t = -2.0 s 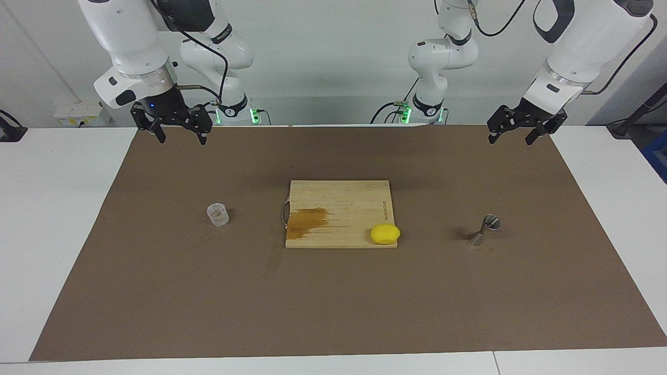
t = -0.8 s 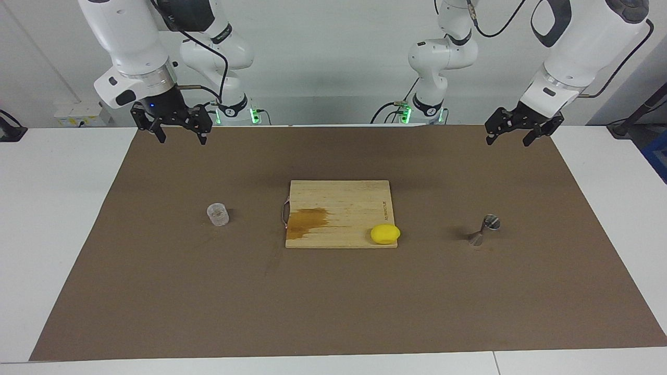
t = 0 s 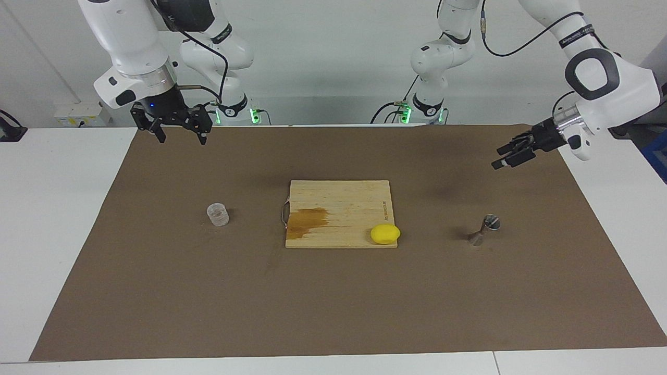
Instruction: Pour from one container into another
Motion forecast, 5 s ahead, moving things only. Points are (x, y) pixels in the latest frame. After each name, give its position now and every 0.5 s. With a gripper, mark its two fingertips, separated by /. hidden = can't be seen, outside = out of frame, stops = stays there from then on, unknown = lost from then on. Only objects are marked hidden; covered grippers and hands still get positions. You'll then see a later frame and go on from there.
metal jigger: (484, 230) (484, 230) (484, 230) (484, 230) (484, 230) (484, 230) (484, 230) (471, 228) (417, 212) (354, 197) (314, 197)
robot's left gripper: (495, 166)/(499, 153) (510, 197)/(489, 176) (523, 215)/(494, 197) (508, 227)/(480, 210) (508, 231)/(482, 216) (505, 231)/(483, 218) (499, 231)/(484, 222) (490, 230)/(475, 220) (433, 212)/(420, 198) (358, 196)/(349, 182) (315, 200)/(308, 185)
robot's right gripper: (165, 140)/(203, 141) (165, 140)/(203, 141) (165, 140)/(203, 141) (165, 139)/(203, 140) (168, 139)/(203, 141) (166, 138)/(204, 140) (166, 139)/(203, 142) (165, 139)/(203, 142) (165, 140)/(202, 145) (181, 149)/(204, 165) (196, 162)/(198, 187)

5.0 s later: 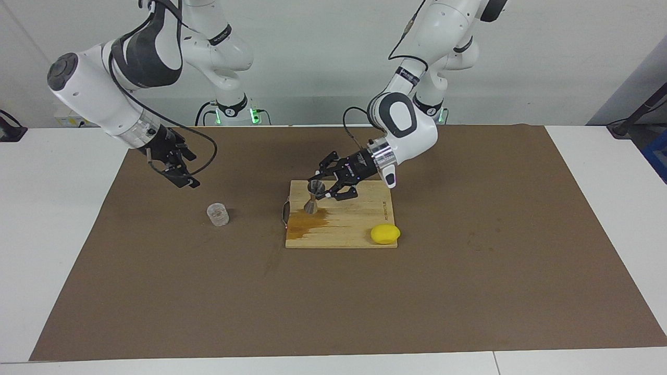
small clear cup: (218, 215) (218, 215) (218, 215) (218, 215) (218, 215) (218, 215) (218, 215) (219, 214) (233, 211) (265, 204) (294, 197)
robot's left gripper: (316, 199)/(309, 185) (315, 208)/(308, 194) (317, 212)/(310, 198) (319, 213)/(306, 188) (316, 207)/(301, 183) (369, 212)/(350, 192) (453, 219)/(428, 207) (514, 216)/(484, 207) (478, 214)/(478, 200) (484, 193)/(504, 183) (485, 161)/(518, 161)
robot's right gripper: (195, 161)/(198, 186) (204, 184)/(199, 209) (211, 195)/(205, 220) (214, 203)/(207, 226) (219, 205)/(210, 228) (226, 207)/(218, 229) (226, 213)/(221, 225) (229, 211)/(224, 224) (253, 206)/(249, 220) (276, 200)/(273, 215) (294, 196)/(293, 211)

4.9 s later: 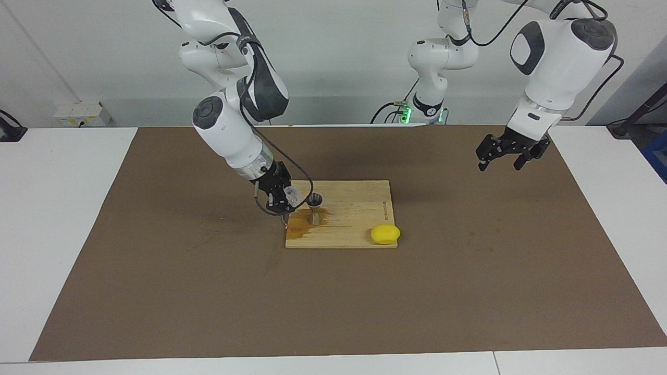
small clear cup: (293, 197) (297, 198) (294, 202) (294, 200) (294, 200) (298, 199) (279, 205) (241, 213) (212, 217) (198, 218) (195, 219)
robot's left gripper: (483, 168)/(516, 167) (493, 137)/(528, 139) (495, 138)/(530, 139) (500, 133)/(535, 134) stops
robot's right gripper: (292, 196)/(291, 211) (296, 198)/(295, 212) (297, 199)/(299, 212) (297, 198)/(301, 210) (298, 197)/(301, 209) (304, 195)/(304, 208) (288, 201)/(285, 216) (244, 213)/(240, 227) (218, 215)/(215, 228) (203, 216)/(200, 229) (198, 209)/(192, 233)

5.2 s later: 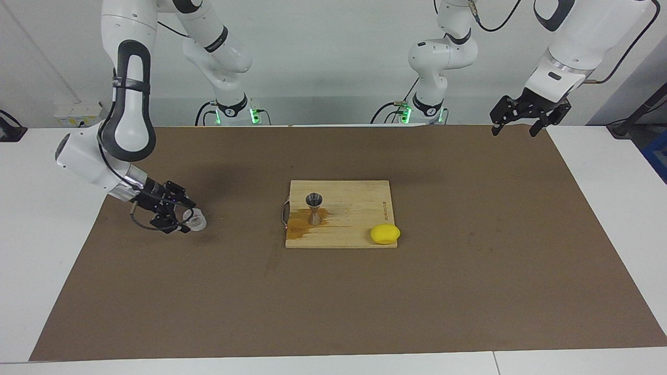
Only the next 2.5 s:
robot's right gripper: (191, 204)/(189, 227) (201, 201)/(222, 212) (190, 176)/(222, 182) (169, 139)/(206, 144) stops

